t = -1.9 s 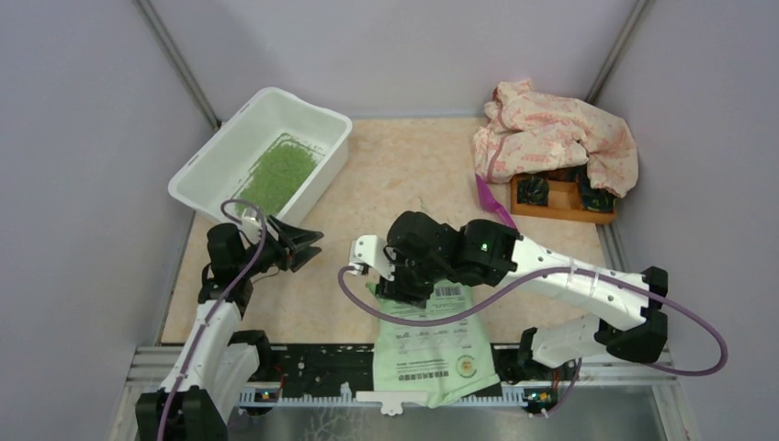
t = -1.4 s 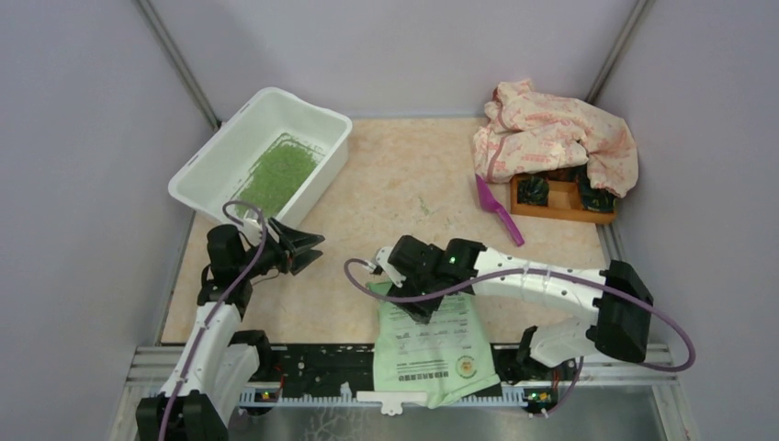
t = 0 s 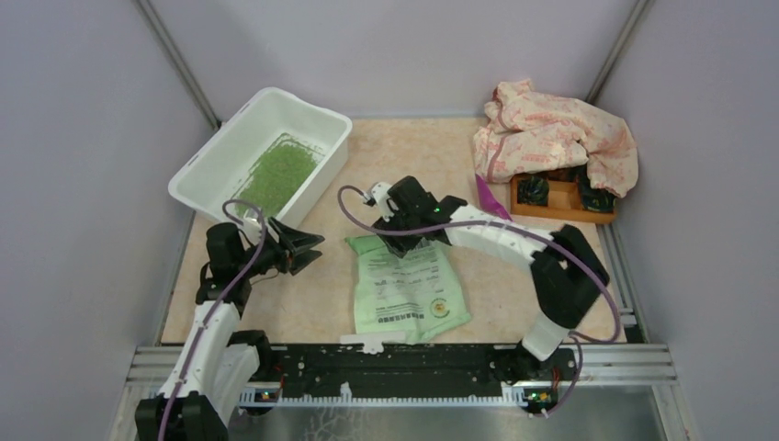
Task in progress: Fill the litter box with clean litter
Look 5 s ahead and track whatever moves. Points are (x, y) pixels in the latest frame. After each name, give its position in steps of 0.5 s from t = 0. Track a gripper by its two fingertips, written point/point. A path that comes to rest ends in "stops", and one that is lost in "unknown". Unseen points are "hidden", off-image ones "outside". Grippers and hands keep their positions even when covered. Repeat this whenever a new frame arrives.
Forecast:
green litter bag: (407, 283) (407, 283) (407, 283) (407, 283) (406, 283) (400, 282) (396, 260) (397, 244) (401, 236) (408, 231) (417, 231)
white bag clip: (372, 340) (372, 340) (372, 340) (372, 340) (371, 340) (361, 333) (352, 296) (350, 269) (355, 255) (364, 245) (373, 246)
robot's left gripper: (320, 251)/(323, 237) (320, 249)/(324, 229) (337, 246)/(348, 224) (338, 262)/(356, 244) (337, 262)/(356, 244) (337, 263)/(356, 245) (331, 255)/(350, 238) (309, 257)/(326, 235) (328, 257)/(333, 231) (325, 256)/(332, 225) (330, 270)/(344, 239)
robot's right gripper: (391, 250)/(401, 237) (406, 322)/(415, 302) (406, 313)/(420, 294) (431, 285)/(461, 285) (447, 301)/(472, 312) (439, 304)/(449, 308) (432, 280)/(432, 280) (443, 227)/(443, 227) (446, 211)/(445, 211) (455, 204)/(455, 204) (465, 201)/(465, 202)

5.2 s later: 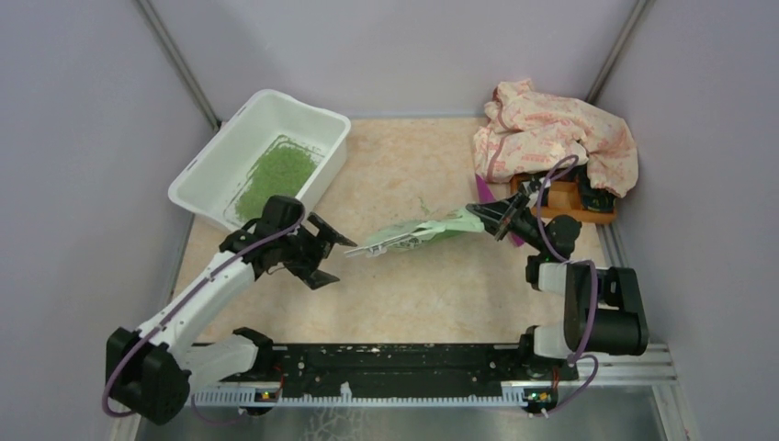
white bag clip: (376, 246) (377, 247) (378, 248) (379, 249) (379, 249) (377, 248) (371, 252) (367, 259) (367, 253) (368, 248) (368, 243)
robot's left gripper: (338, 276)/(354, 244) (355, 268)/(365, 235) (380, 266)/(386, 233) (376, 263)/(376, 230) (391, 253)/(390, 220) (396, 231)/(396, 228) (378, 225)/(377, 223) (369, 235)/(369, 233) (375, 224)/(375, 221) stops
robot's right gripper: (467, 205)/(467, 205) (469, 206)/(469, 207) (469, 206)/(469, 206) (469, 207)/(469, 207) (469, 207)/(469, 207) (469, 208)/(469, 208) (475, 188)/(477, 192) (471, 195)/(483, 199) (434, 232)/(445, 215) (424, 256)/(431, 235) (420, 247)/(421, 243)

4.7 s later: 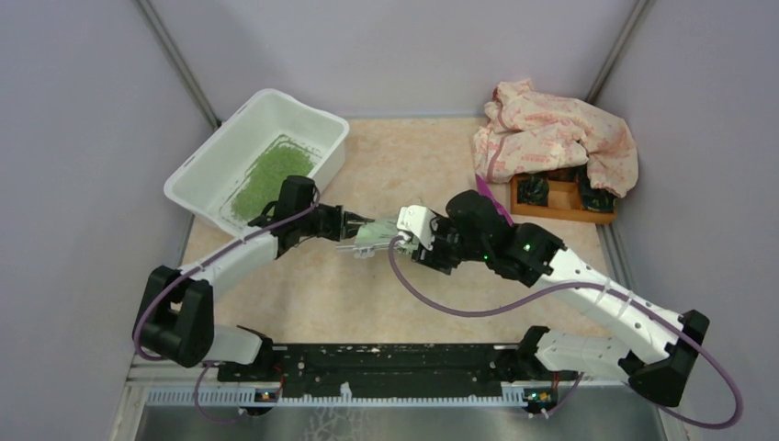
white bag clip: (368, 247) (368, 240) (368, 233) (369, 225) (369, 218) (369, 211) (370, 204) (368, 202) (365, 207) stops
white litter box with green litter: (258, 164) (256, 162) (255, 160) (253, 158) (251, 156) (250, 154) stops
robot's left gripper: (372, 223)/(373, 220) (370, 226)/(370, 204) (355, 215)/(354, 191) (357, 207)/(356, 196) (364, 186)/(364, 185) (347, 198)/(346, 180) (340, 212)/(342, 196) (365, 236)/(369, 219) (378, 226)/(380, 210) (382, 218)/(383, 203) (364, 226)/(366, 208)
robot's right gripper: (421, 257)/(426, 236) (419, 230)/(419, 230) (404, 220)/(404, 219) (403, 229)/(403, 228) (406, 233)/(407, 233) (405, 213)/(406, 212) (413, 233)/(414, 232) (422, 220)/(423, 219) (420, 222)/(426, 216) (418, 216)/(427, 208) (423, 212)/(423, 212)

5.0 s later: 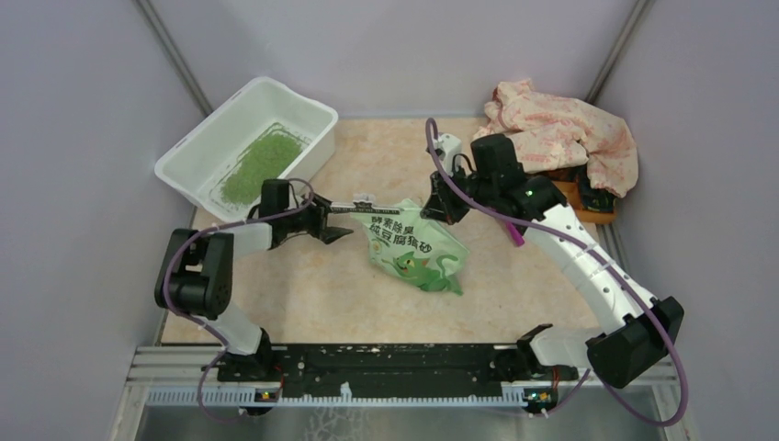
white bag clip: (364, 208) (364, 208) (364, 208) (357, 216) (355, 220) (354, 222) hidden hidden hidden hidden hidden
robot's left gripper: (353, 229)/(355, 211) (359, 245)/(365, 222) (378, 249)/(384, 226) stops
robot's right gripper: (423, 212)/(423, 212) (422, 213)/(423, 212) (422, 214)/(424, 212) (411, 209)/(420, 198) (374, 241)/(380, 224) (356, 233)/(360, 218) (347, 236)/(349, 225) (344, 233)/(346, 225) (344, 228)/(345, 227) (344, 227)/(344, 227) (350, 221)/(350, 221)

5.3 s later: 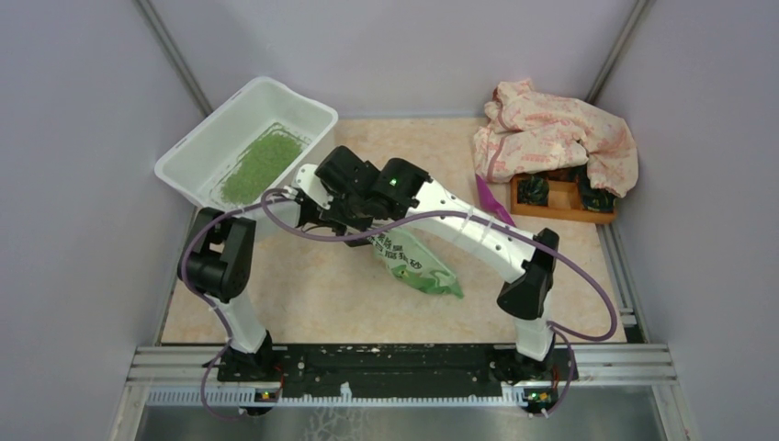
green litter bag: (411, 255) (413, 255) (416, 255) (420, 255) (419, 253) (414, 250) (410, 244) (408, 240) stops
robot's left gripper: (381, 242)/(388, 220) (381, 233)/(387, 212) (383, 229)/(387, 211) (387, 215)/(387, 215) (384, 217)/(384, 217) (373, 211)/(373, 211) (368, 202)/(368, 202) stops
robot's right gripper: (352, 220)/(352, 219) (357, 218)/(357, 217) (365, 210)/(365, 209) (371, 209)/(372, 209) (377, 209)/(377, 208) (379, 209)/(380, 209) (378, 217)/(380, 213) (376, 217)/(383, 206) (377, 210)/(384, 197) (374, 206)/(381, 191) (362, 224)/(372, 198)

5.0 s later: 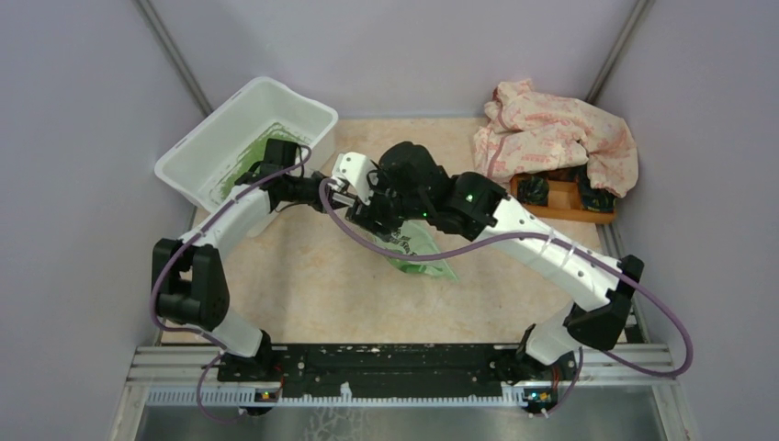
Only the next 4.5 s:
robot's right gripper: (362, 225)/(371, 199) (364, 217)/(369, 204) (365, 214)/(368, 205) (367, 205)/(371, 196) (364, 208)/(372, 193) (364, 206)/(368, 198) (362, 199)/(366, 191) (363, 206)/(367, 199) (370, 212)/(374, 205) (373, 214)/(378, 207)

